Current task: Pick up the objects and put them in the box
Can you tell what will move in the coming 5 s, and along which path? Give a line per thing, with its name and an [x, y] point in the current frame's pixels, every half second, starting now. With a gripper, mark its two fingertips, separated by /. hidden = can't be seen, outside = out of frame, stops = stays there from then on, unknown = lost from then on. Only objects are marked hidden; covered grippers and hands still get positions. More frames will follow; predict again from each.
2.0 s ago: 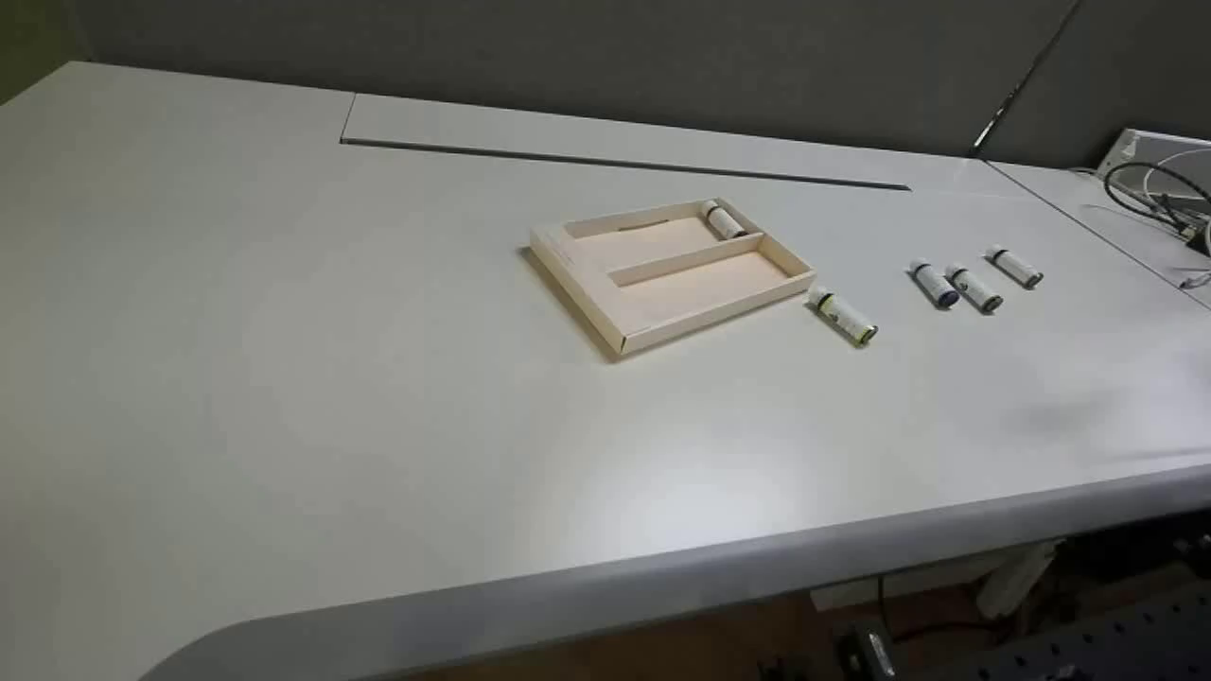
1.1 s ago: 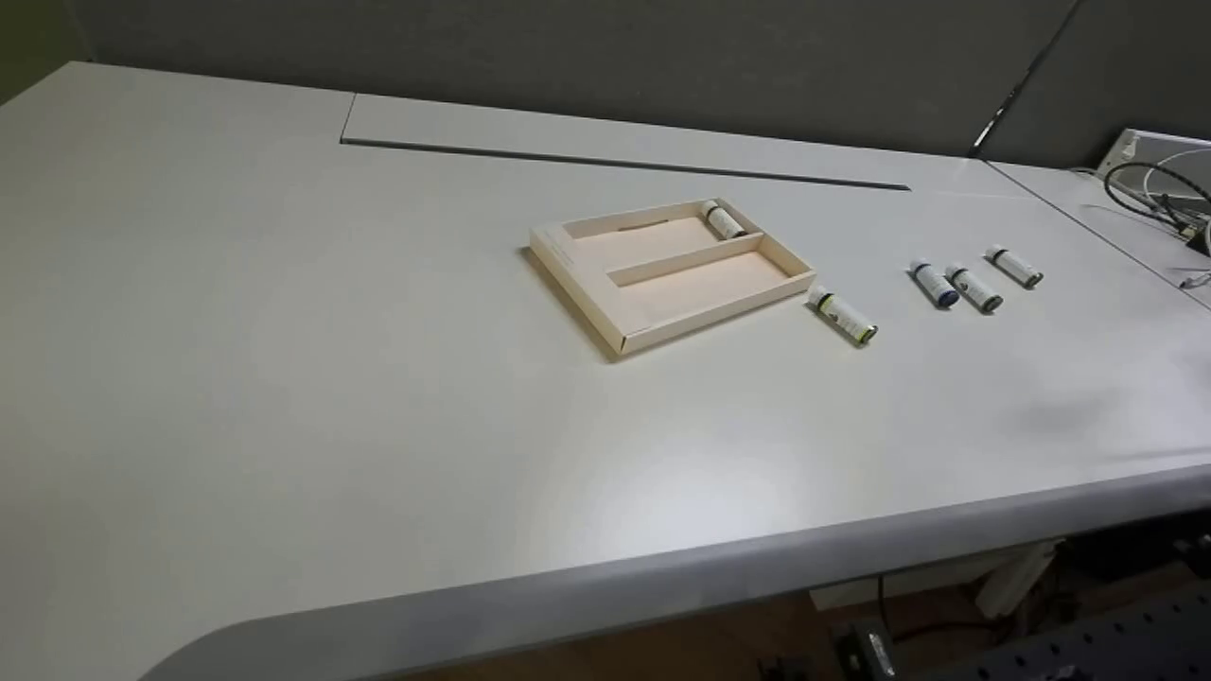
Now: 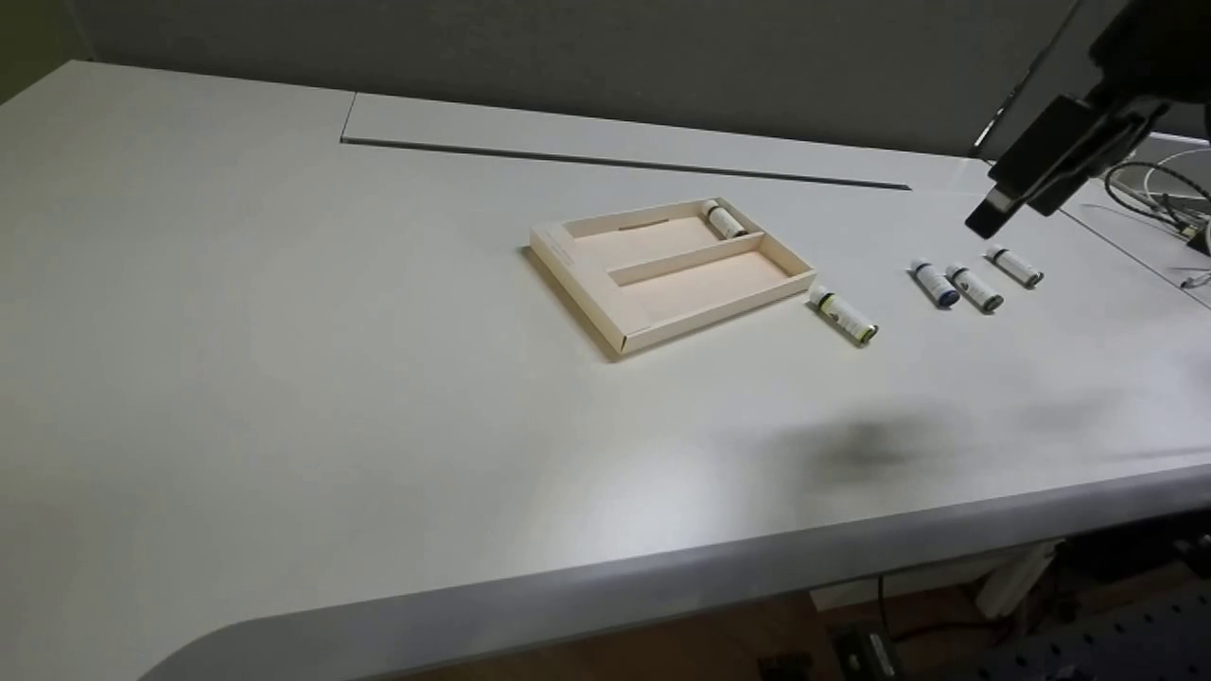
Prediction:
small white bottle with yellow base: [842, 316] [842, 316] [842, 316] [842, 316] [842, 316] [841, 316] [841, 304] [845, 273] [817, 263] [798, 260] [785, 254]
gripper: [1034, 204]/[980, 226] [1021, 219]/[966, 240] [996, 248]/[945, 273] [930, 281]/[883, 306] [876, 303]/[833, 327] [839, 316]/[819, 328] [850, 307]/[836, 315] [852, 271]/[838, 278] [818, 264]/[803, 269] [797, 259]/[782, 264] [786, 254]/[771, 259]

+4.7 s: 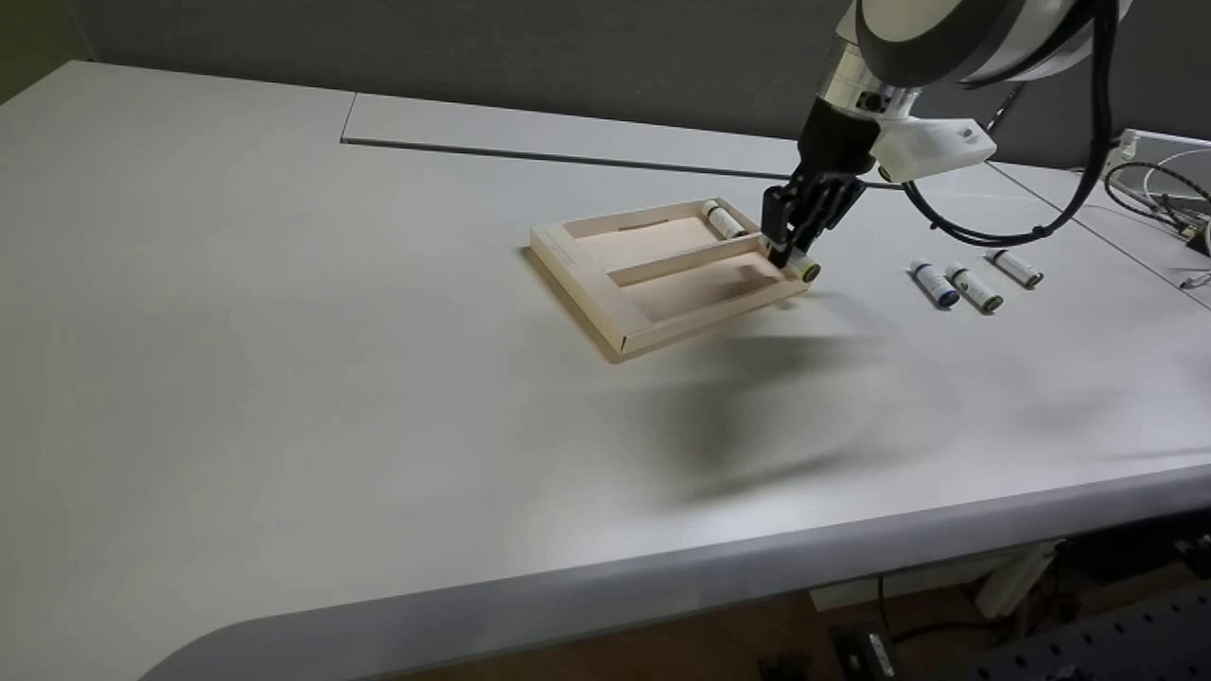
gripper: [791, 258]/[776, 262] [783, 252]/[768, 256] [777, 250]/[762, 255] [772, 260]/[757, 265] [780, 254]/[749, 264] [772, 243]/[745, 251] [756, 239]/[755, 239] [750, 242]/[749, 242] [748, 257]/[747, 257] [760, 251]/[759, 252] [768, 211]/[768, 212]

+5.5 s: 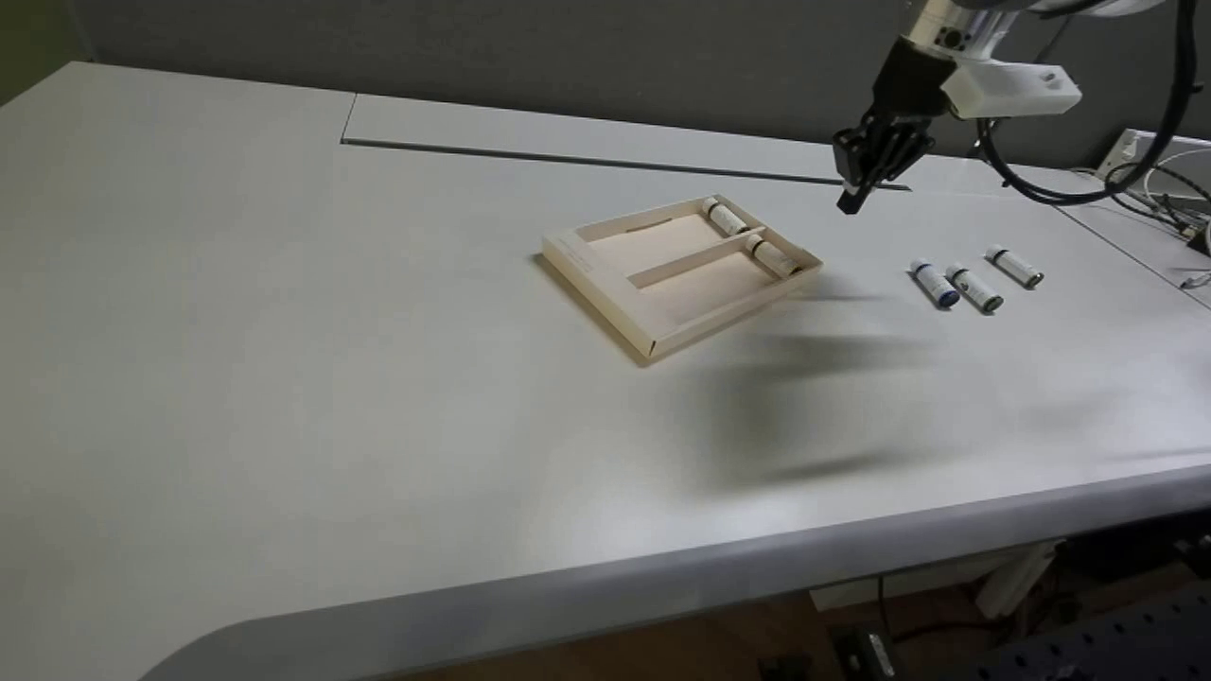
small white bottle with blue base: [933, 284] [933, 284] [933, 284] [933, 284] [933, 284] [930, 278] [910, 243] [851, 203] [774, 224] [751, 247] [747, 253]
gripper: [845, 207]/[845, 207] [955, 243]/[928, 247] [1000, 250]/[944, 256] [1003, 261]/[943, 264] [980, 280]/[926, 281] [944, 295]/[920, 296] [934, 256]/[918, 257] [863, 205]/[848, 206] [778, 245]/[764, 248] [759, 268]/[744, 272] [761, 267]/[746, 270]

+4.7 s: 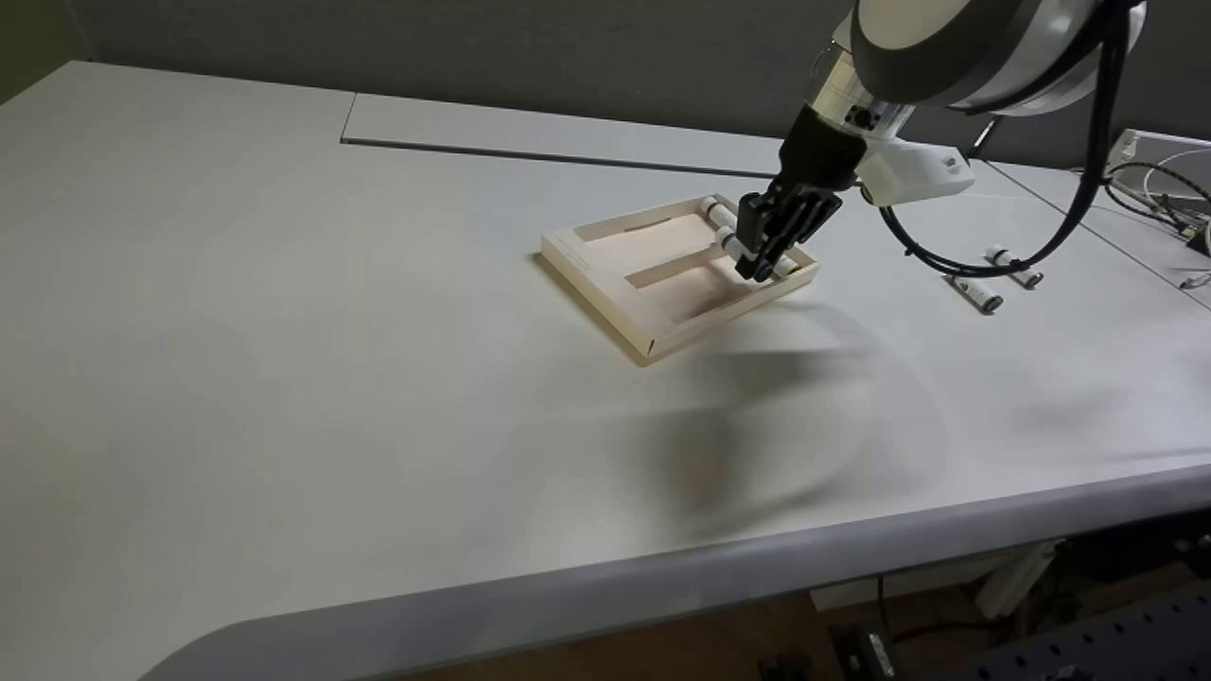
small white bottle with yellow base: [770, 255] [772, 254] [774, 253] [777, 253] [786, 262] [787, 263] [787, 263] [787, 263] [787, 263] [807, 261] [811, 260]
small white bottle with blue base: [744, 255] [748, 252] [751, 251] [755, 253] [763, 270] [763, 273] [762, 274] [761, 274] [761, 274] [791, 269] [798, 268]
beige two-compartment box: [681, 269] [681, 267] [683, 266] [686, 267] [693, 275] [694, 276] [694, 276] [694, 276] [694, 276] [710, 285] [716, 287]
gripper: [759, 268]/[744, 272] [762, 266]/[748, 269] [766, 264]/[752, 267] [768, 266]/[754, 268] [777, 284]/[763, 286] [794, 275]/[761, 279] [779, 246]/[759, 249] [751, 259]/[751, 260] [767, 293]/[767, 293] [800, 289]/[800, 289] [842, 269]/[841, 269]

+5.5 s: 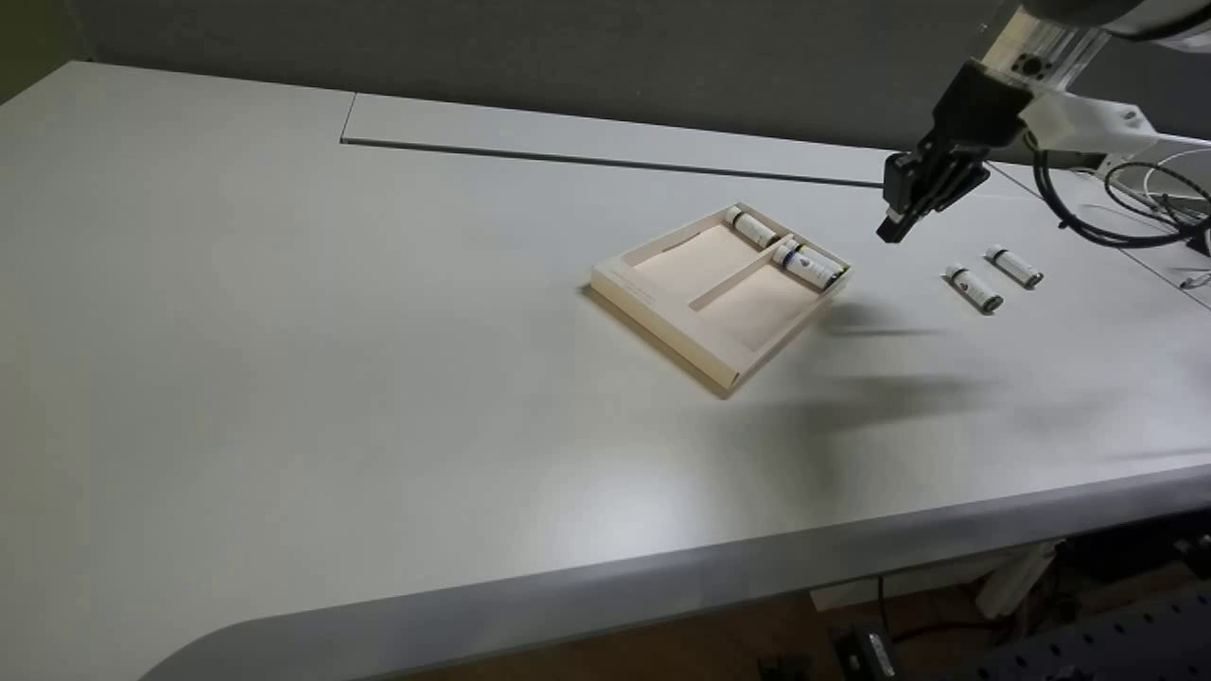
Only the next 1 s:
gripper: [890, 236]/[885, 236] [975, 158]/[942, 163] [1060, 133]/[1005, 138]

